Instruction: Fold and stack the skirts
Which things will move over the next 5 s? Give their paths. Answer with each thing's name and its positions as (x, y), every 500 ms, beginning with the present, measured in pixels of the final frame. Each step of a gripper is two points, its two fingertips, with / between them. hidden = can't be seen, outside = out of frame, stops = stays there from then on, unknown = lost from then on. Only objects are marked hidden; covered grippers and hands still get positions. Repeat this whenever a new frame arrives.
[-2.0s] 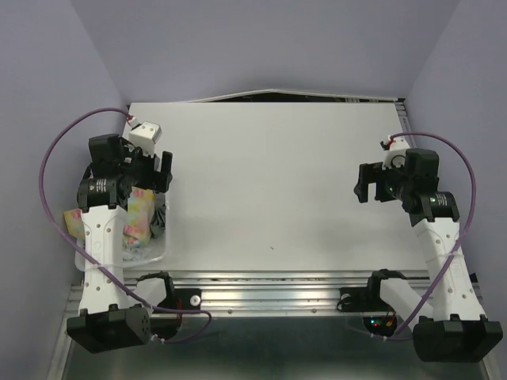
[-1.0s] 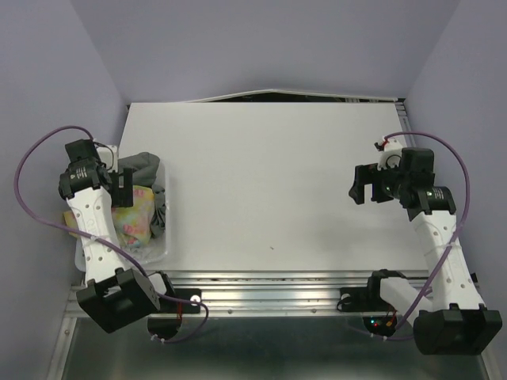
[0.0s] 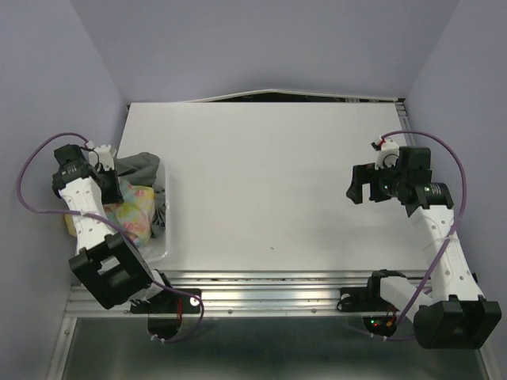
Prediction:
pastel floral skirt: (120, 213) (113, 171) (198, 149) (268, 198) (275, 184) (271, 181) (271, 181) (271, 181) (274, 170) (274, 163) (273, 165)
robot's left gripper: (121, 200)/(122, 200) (110, 131)/(110, 131) (206, 108)/(206, 108) (286, 155)/(286, 155) (286, 132)/(290, 136) (242, 140)/(257, 154) (231, 210)/(238, 230) (226, 217)/(226, 217) (242, 181)/(242, 181) (221, 178)/(221, 178) (216, 177)/(220, 179)
robot's right gripper: (347, 192)/(372, 187) (347, 191)/(372, 187) (351, 168)/(377, 165) (362, 165)/(387, 167) (349, 173)/(369, 174) (332, 184)/(345, 186) (312, 199)/(324, 199) (314, 188)/(314, 188) (310, 159)/(328, 155) (314, 174)/(331, 171) (302, 192)/(315, 190)

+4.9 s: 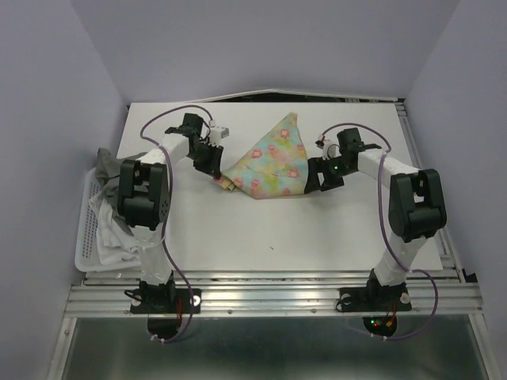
pastel floral skirt: (273, 165) (273, 166) (276, 123) (275, 120) (277, 145) (265, 192) (271, 206) (283, 200) (284, 199) stops
robot's left gripper: (216, 176)/(220, 177) (218, 184)/(218, 184) (213, 104)/(213, 104) (201, 79)/(201, 79) (218, 168)/(218, 168) (252, 154)/(252, 154) (297, 177)/(297, 177) (233, 149)/(243, 152) (225, 176)/(231, 176) (227, 183)/(235, 183) (234, 184)/(234, 184)
robot's right gripper: (304, 192)/(320, 190) (304, 186)/(304, 186) (316, 81)/(316, 81) (320, 54)/(320, 54) (318, 135)/(318, 135) (317, 134)/(337, 123) (322, 176)/(339, 163) (321, 180)/(338, 173) (325, 171)/(340, 166) (325, 169)/(333, 167) (328, 166)/(328, 166)

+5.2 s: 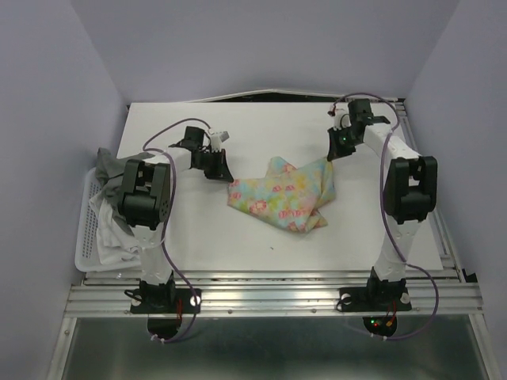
pastel floral skirt: (285, 195) (281, 132) (281, 173) (277, 208) (277, 207) (277, 207) (280, 203) (276, 209) stops
robot's left gripper: (233, 179)/(233, 179) (208, 100)/(208, 100) (195, 133)/(195, 133) (209, 131)/(219, 133) (208, 142)/(217, 146) (233, 201)/(236, 206) (252, 229)/(253, 234) (306, 216)/(308, 224) (245, 211)/(247, 217) (248, 234)/(248, 238) (274, 246)/(275, 251)
robot's right gripper: (329, 158)/(329, 158) (360, 83)/(360, 83) (367, 109)/(367, 109) (329, 127)/(347, 123) (327, 149)/(343, 143) (326, 201)/(338, 197) (320, 172)/(331, 168) (293, 162)/(305, 155) (318, 171)/(329, 165) (316, 178)/(325, 174) (305, 174)/(314, 168)

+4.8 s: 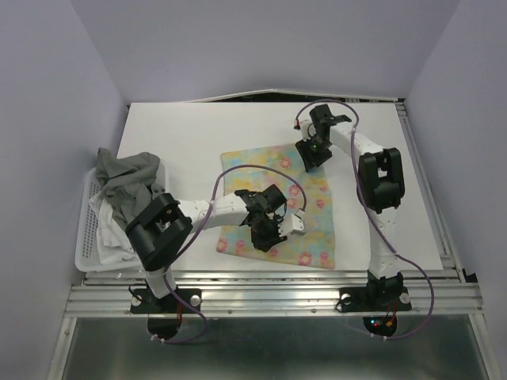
pastel floral skirt: (278, 207) (276, 209) (276, 209) (276, 209) (277, 207) (277, 206) (278, 203) (280, 193) (280, 202) (280, 210) (283, 218)
robot's left gripper: (267, 247)/(267, 251) (269, 175)/(272, 184) (228, 139)/(236, 148) (227, 129)/(235, 136) (223, 149)/(230, 156) (224, 152)/(228, 156) (226, 153)/(226, 153) (223, 145)/(223, 145) (216, 150)/(216, 150) (221, 186)/(221, 186) (226, 226)/(226, 226)
robot's right gripper: (307, 171)/(316, 166) (303, 146)/(312, 137) (304, 148)/(309, 137) (311, 151)/(313, 143) (311, 148)/(311, 147) (311, 146)/(311, 146) (312, 137)/(312, 137) (313, 129)/(313, 129) (322, 128)/(322, 128) (333, 165)/(333, 165) (338, 217)/(338, 217)

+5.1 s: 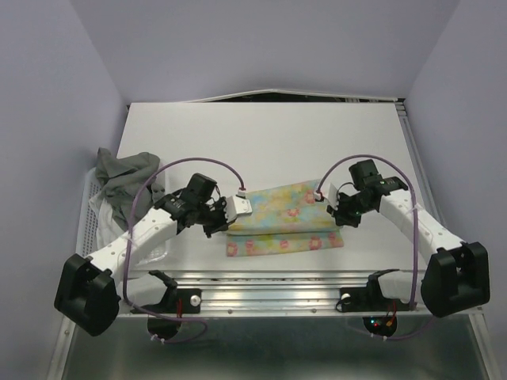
pastel floral skirt: (283, 219) (283, 220) (283, 220) (277, 211) (270, 206) (269, 206) (269, 206) (270, 206) (271, 205) (272, 205) (281, 192)
robot's left gripper: (227, 228)/(227, 228) (228, 218)/(231, 232) (240, 227)/(241, 232) (244, 236)/(244, 236) (273, 201)/(278, 210) (297, 200)/(303, 209) (308, 194)/(314, 203) (311, 199)/(314, 202) (318, 196)/(318, 196) (315, 200)/(317, 203) (285, 182)/(291, 190)
robot's right gripper: (338, 223)/(338, 223) (339, 226)/(343, 210) (330, 223)/(335, 217) (315, 199)/(319, 196) (327, 163)/(334, 163) (328, 199)/(333, 202) (327, 198)/(328, 199) (328, 199)/(328, 199) (327, 200)/(327, 200) (328, 198)/(328, 198) (327, 161)/(333, 165)

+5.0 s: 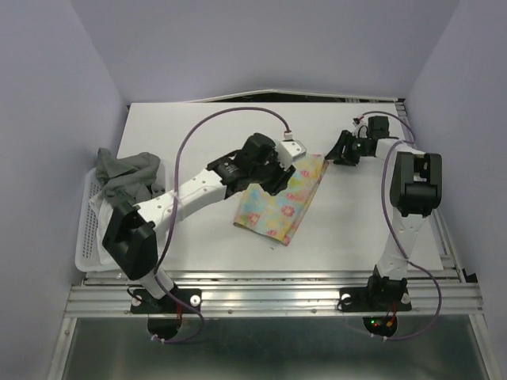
robot's left gripper: (281, 180)/(286, 188) (266, 227)/(267, 228) (289, 225)/(291, 229) (295, 223)/(298, 228) (304, 226)/(306, 229) (297, 219)/(302, 228) (277, 217)/(282, 240) (283, 209)/(289, 227) (278, 223)/(278, 223) (277, 233)/(277, 233) (273, 238)/(273, 238)
robot's right gripper: (326, 159)/(334, 163) (327, 181)/(337, 186) (311, 209)/(320, 216) (303, 214)/(315, 223) (305, 219)/(313, 227) (307, 221)/(307, 221) (303, 215)/(303, 215) (303, 213)/(303, 213) (303, 209)/(310, 220) (312, 151)/(320, 156) (293, 170)/(298, 174)

